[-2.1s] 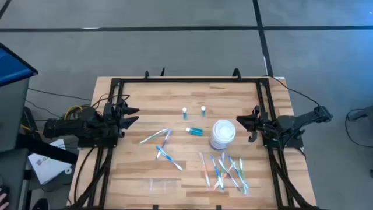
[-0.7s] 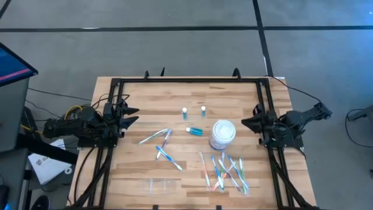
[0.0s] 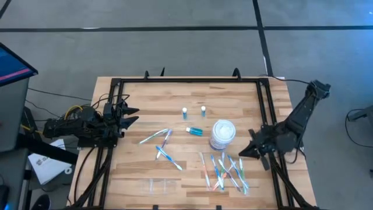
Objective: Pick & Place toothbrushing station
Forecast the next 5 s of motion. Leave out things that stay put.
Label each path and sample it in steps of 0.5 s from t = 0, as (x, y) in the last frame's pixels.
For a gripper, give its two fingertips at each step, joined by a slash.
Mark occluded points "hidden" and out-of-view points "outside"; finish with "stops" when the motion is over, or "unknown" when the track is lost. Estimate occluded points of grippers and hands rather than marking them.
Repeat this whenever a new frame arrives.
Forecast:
blue toothbrush: (238, 172) (238, 172) (238, 172) (238, 172) (238, 172) (238, 172) (238, 172) (238, 171) (233, 169) (223, 168) (213, 167)
robot's left gripper: (140, 110)/(140, 116) (140, 110)/(140, 116) (140, 110)/(140, 116) (140, 110)/(140, 116) (140, 110)/(140, 116) (140, 110)/(140, 116) (140, 110)/(140, 116) (140, 110)/(140, 116) (140, 110)/(140, 116) (144, 112)/(143, 118) (149, 115)/(148, 121)
robot's right gripper: (239, 156)/(239, 156) (241, 165)/(241, 165) (242, 170)/(242, 170) (243, 180)/(244, 178) (241, 183)/(244, 178) (242, 182)/(245, 177) (242, 181)/(244, 178) (243, 179)/(243, 179) (247, 173)/(247, 173) (249, 168)/(249, 168) (230, 168)/(230, 168)

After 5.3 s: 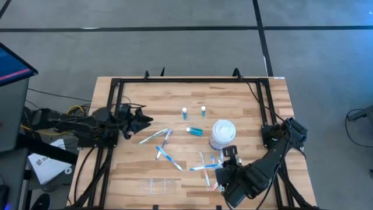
blue toothbrush: (208, 166) (205, 157) (199, 155) (198, 152) (197, 148) (196, 145) (198, 144) stops
robot's left gripper: (154, 120)/(152, 124) (166, 122)/(163, 126) (177, 123)/(175, 125) (187, 131)/(185, 132) (188, 136)/(186, 136) (191, 135)/(190, 135) (202, 139)/(202, 139) (205, 143)/(205, 143) stops
robot's right gripper: (222, 163)/(222, 163) (216, 152)/(216, 152) (212, 148)/(212, 148) (210, 143)/(210, 143) (208, 138)/(208, 138) (208, 137)/(208, 137) (208, 137)/(208, 137) (208, 136)/(208, 136) (208, 137)/(208, 137) (208, 137)/(208, 137) (210, 141)/(209, 139)

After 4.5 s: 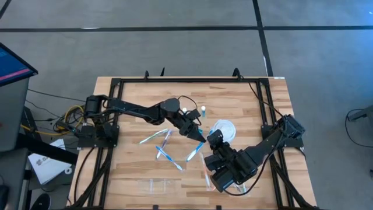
blue toothbrush: (199, 145) (199, 144) (187, 148) (174, 152) (162, 162) (149, 177) (146, 183) (147, 185) stops
robot's left gripper: (205, 141)/(205, 141) (205, 140)/(205, 140) (202, 139)/(202, 139) (180, 145)/(180, 145) (164, 162)/(164, 163) (152, 179)/(152, 179) (145, 182)/(145, 183) (149, 185)/(149, 186) stops
robot's right gripper: (208, 137)/(208, 137) (210, 141)/(209, 139) (213, 150)/(212, 147) stops

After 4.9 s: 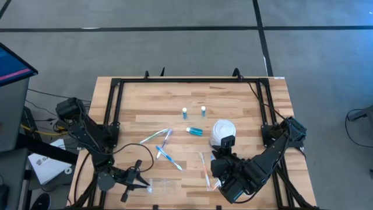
robot's left gripper: (149, 186)/(149, 187) (150, 185)/(149, 188) (150, 184)/(148, 190) (148, 182)/(145, 188) (152, 173)/(150, 180) (156, 164)/(155, 170) (159, 159)/(158, 166) stops
robot's right gripper: (212, 150)/(212, 146) (212, 150)/(212, 146) (212, 150)/(212, 146) (215, 156)/(215, 151) (221, 163)/(222, 158) (229, 165)/(230, 161) (228, 169)/(230, 165) (230, 177)/(232, 173) stops

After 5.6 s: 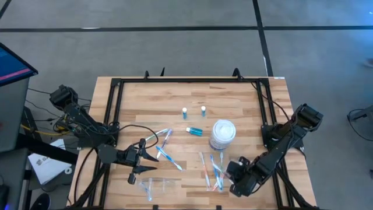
purple toothbrush: (227, 177) (217, 172) (206, 167) (196, 161) (190, 156) (185, 151) (184, 149) (183, 150) (182, 151) (175, 152) (167, 154)
robot's left gripper: (159, 162)/(157, 168) (159, 162)/(157, 168) (160, 159)/(159, 165) (165, 147)/(165, 154) (167, 146)/(165, 152) (170, 146)/(168, 152) (171, 142)/(170, 149) (177, 146)/(176, 153) (178, 147)/(177, 151) (177, 149)/(177, 149) (168, 154)/(168, 154)
robot's right gripper: (230, 178)/(230, 178) (223, 173)/(223, 173) (209, 166)/(209, 166) (196, 160)/(196, 160) (188, 154)/(188, 154) (184, 151)/(184, 151) (183, 149)/(183, 149) (183, 149)/(183, 149) (183, 150)/(183, 150) (184, 150)/(184, 150) (185, 153)/(185, 150)

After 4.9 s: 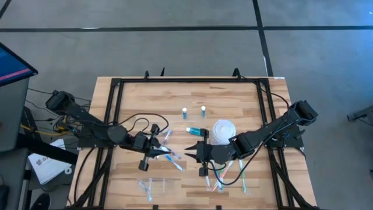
blue toothbrush: (146, 190) (146, 190) (146, 190) (146, 190) (146, 190) (146, 190) (144, 188) (139, 186) (141, 187) (146, 188) (146, 188)
purple toothbrush: (170, 152) (158, 162) (147, 171) (142, 177) (140, 178) (140, 177) (141, 177) (142, 178) (144, 179) (149, 178) (149, 178)
robot's left gripper: (170, 152)/(170, 153) (159, 161)/(159, 161) (149, 173)/(149, 173) (142, 178)/(142, 178) (142, 176)/(142, 176) (142, 174)/(142, 175) (142, 174)/(142, 175) (144, 176)/(144, 177) (144, 176)/(142, 179) (145, 174)/(141, 182) (150, 162)/(147, 171)
robot's right gripper: (185, 153)/(185, 150) (185, 154)/(185, 150) (186, 153)/(186, 150) (186, 153)/(186, 150) (186, 153)/(186, 150) (186, 153)/(186, 149) (186, 153)/(187, 149) (187, 153)/(187, 149) (187, 153)/(187, 149) (187, 153)/(187, 149) (196, 163)/(196, 159)

